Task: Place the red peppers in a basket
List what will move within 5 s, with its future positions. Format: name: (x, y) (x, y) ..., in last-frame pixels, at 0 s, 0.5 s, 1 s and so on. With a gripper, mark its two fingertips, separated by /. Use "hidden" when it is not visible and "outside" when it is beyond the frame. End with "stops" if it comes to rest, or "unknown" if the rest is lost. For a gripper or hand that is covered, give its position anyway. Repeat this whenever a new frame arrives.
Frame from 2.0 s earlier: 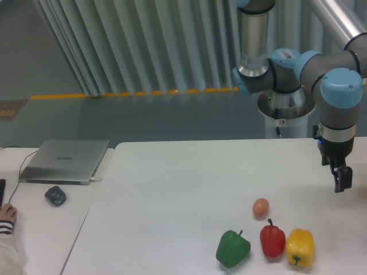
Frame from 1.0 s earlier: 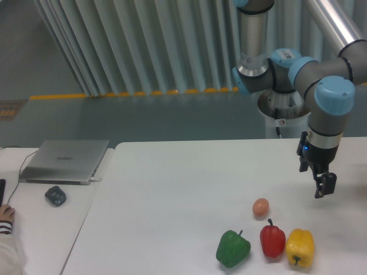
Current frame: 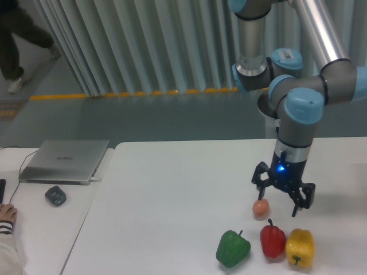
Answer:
gripper: (297, 213)/(267, 197) (275, 224)/(243, 215) (277, 229)/(245, 220) (287, 237)/(255, 228) (286, 236)/(254, 227) (283, 238)/(251, 228) (285, 241)/(253, 231) (280, 243)/(258, 236) (291, 234)/(270, 226) (295, 234)/(262, 223) (284, 239)/(253, 227)

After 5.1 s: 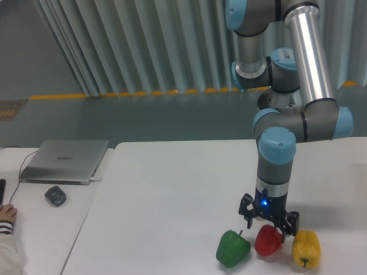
red bell pepper: (268, 239) (268, 239) (266, 238) (272, 227) (300, 204) (345, 188) hidden hidden hidden hidden hidden
gripper: (282, 240)/(251, 227) (284, 244)/(253, 231) (276, 243)/(259, 236) (276, 234)/(264, 228) (305, 208)/(295, 200) (351, 195)/(342, 185) outside outside outside outside outside

